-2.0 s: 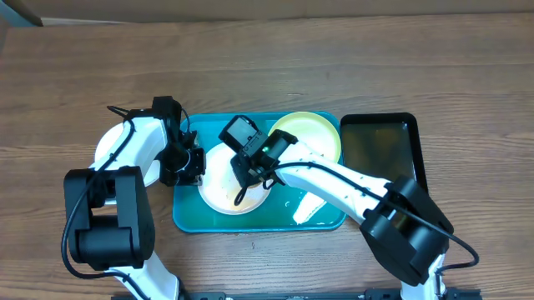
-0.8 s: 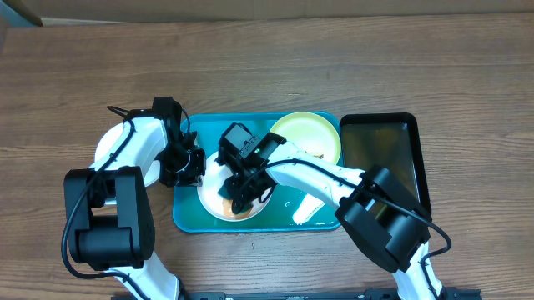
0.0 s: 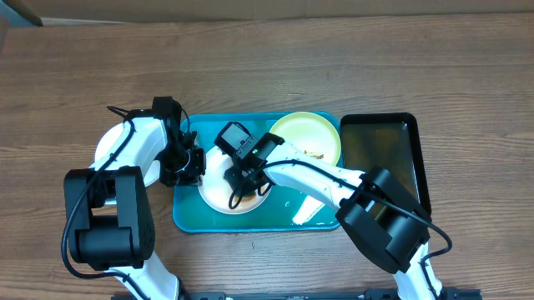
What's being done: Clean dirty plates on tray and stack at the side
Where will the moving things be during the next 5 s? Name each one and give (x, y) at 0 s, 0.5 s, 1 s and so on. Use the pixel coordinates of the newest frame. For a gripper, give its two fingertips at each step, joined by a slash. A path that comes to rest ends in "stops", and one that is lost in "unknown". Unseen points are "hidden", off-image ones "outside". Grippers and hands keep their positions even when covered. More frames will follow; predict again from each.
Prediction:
white plate: (235, 178) (236, 178) (238, 179) (232, 171) (216, 152) (213, 142) (220, 132) (219, 128) (218, 127) (217, 123) (198, 124)
green and yellow sponge: (244, 184) (267, 170) (287, 156) (334, 145) (367, 149) (375, 160) (377, 164) stops
robot's left gripper: (198, 183)/(198, 183) (200, 183)/(200, 183) (200, 183)/(201, 183) (199, 181)/(199, 181) (172, 150)/(172, 150) (176, 138)/(176, 138) (195, 127)/(195, 127) (195, 126)/(195, 126) (194, 125)/(194, 125) (195, 120)/(195, 120) (195, 119)/(196, 119)
robot's right gripper: (248, 182)/(248, 182) (275, 172)/(275, 172) (278, 163)/(278, 163) (344, 144)/(344, 144) (376, 146)/(377, 146) (381, 164)/(381, 164) stops

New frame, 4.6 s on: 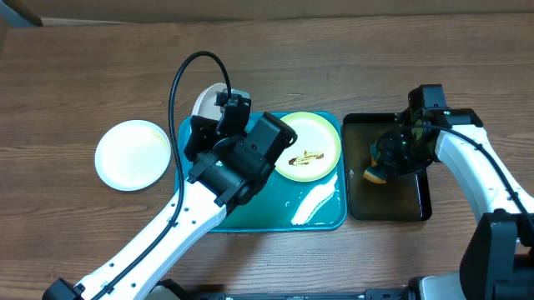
white plate: (217, 122) (194, 124) (164, 138) (138, 150) stops
robot's left gripper: (194, 120)/(194, 120) (188, 119)/(188, 119) (126, 135)/(126, 135) (93, 158)/(93, 158) (87, 166)/(123, 144) (178, 133)/(215, 127) (214, 140)/(251, 141) (214, 140)/(251, 142) (214, 141)/(251, 142) (220, 135)/(256, 137) (251, 118)/(281, 127)
robot's right gripper: (382, 167)/(382, 167) (382, 168)/(382, 168) (384, 168)/(385, 168) (385, 170)/(385, 170) (385, 170)/(385, 170) (385, 162)/(385, 162) (376, 175)/(380, 176) (380, 168)/(380, 168) (385, 178)/(385, 178) (379, 181)/(379, 181) (384, 163)/(384, 163)

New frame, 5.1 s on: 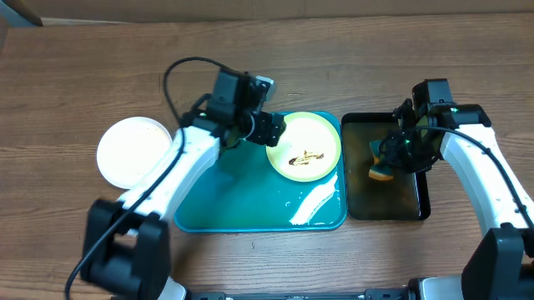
yellow plate: (304, 147) (304, 147) (292, 170) (290, 173) (291, 173) (292, 173) (295, 173) (295, 173) (294, 174) stops
green and yellow sponge: (381, 161) (383, 168) (371, 167) (315, 168) (284, 175) (284, 179) (298, 178) (310, 174) (312, 171) (298, 184) (294, 186)
robot's left gripper: (257, 118)/(285, 128) (264, 137)/(272, 140) (257, 160)/(257, 160) (255, 165)/(255, 165) (256, 166)/(256, 166) stops
robot's right gripper: (385, 164)/(385, 164) (386, 171)/(386, 171) (373, 171)/(373, 171) (310, 169)/(310, 169) (288, 180)/(288, 180) (282, 181)/(282, 181) (298, 183)/(298, 183) (315, 175)/(315, 175) (315, 166)/(315, 166) (308, 183)/(308, 183) (281, 198)/(281, 198)

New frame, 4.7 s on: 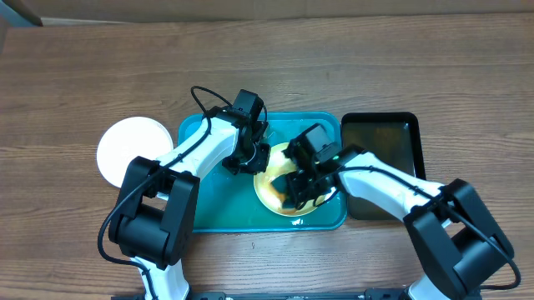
yellow plate: (291, 178) (293, 176) (295, 173) (296, 170) (293, 180) (284, 177) (271, 151) (261, 129) (258, 125) (254, 120) (245, 117)
green and yellow sponge: (288, 192) (298, 183) (308, 174) (321, 167) (338, 158) (368, 165) (380, 167) (390, 169) stops
robot's left gripper: (257, 170)/(257, 170) (257, 170)/(257, 170) (257, 170)/(257, 170) (258, 171)/(259, 171) (256, 174)/(256, 174) (246, 170)/(246, 170) (222, 133)/(222, 133) (228, 124)/(228, 124) (231, 119)/(231, 119) (227, 117)/(227, 117) (227, 117)/(227, 117)
robot's right gripper: (290, 195)/(290, 195) (286, 191)/(286, 191) (316, 176)/(316, 176) (331, 166)/(331, 166) (342, 148)/(342, 148) (381, 163)/(381, 163) (401, 165)/(402, 165) stops

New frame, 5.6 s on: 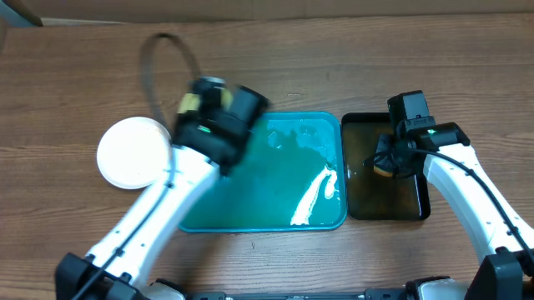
yellow plate: (204, 121) (126, 132) (134, 152) stops
green and yellow sponge: (385, 162) (385, 163) (385, 165) (382, 157) (371, 166) (368, 165) (368, 161) (368, 164) (371, 152) (371, 161) (372, 163)
robot's left gripper: (179, 120)/(180, 120) (84, 149)/(84, 149) (79, 169)/(106, 146) (133, 167)/(163, 150) (183, 164)/(216, 159) (188, 164)/(221, 161) stops
robot's right gripper: (392, 159)/(393, 160) (392, 162)/(392, 162) (393, 163)/(393, 163) (384, 154)/(384, 154) (371, 171)/(371, 171) (371, 166)/(371, 166) (370, 161)/(370, 161) (371, 169)/(371, 169) (373, 150)/(377, 150) (370, 163)/(377, 163) (369, 141)/(389, 142)

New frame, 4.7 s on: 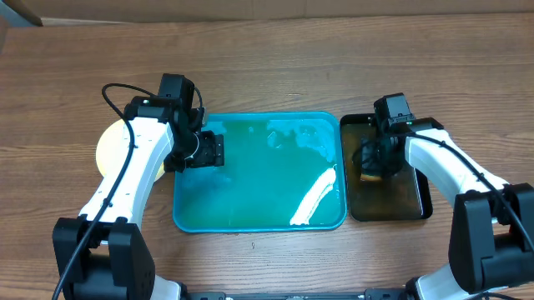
robot's left gripper: (188, 165)/(221, 161) (188, 163)/(222, 159) (178, 174)/(219, 169) (158, 189)/(204, 186) (154, 192)/(200, 190) stops
robot's right gripper: (370, 166)/(380, 166) (362, 141)/(392, 143) (365, 151)/(397, 154) (383, 170)/(428, 173) (384, 171)/(430, 174) (389, 170)/(436, 174) (398, 161)/(446, 165) (401, 160)/(446, 157) (390, 166)/(432, 162) (380, 174)/(423, 167) (381, 173)/(424, 167)

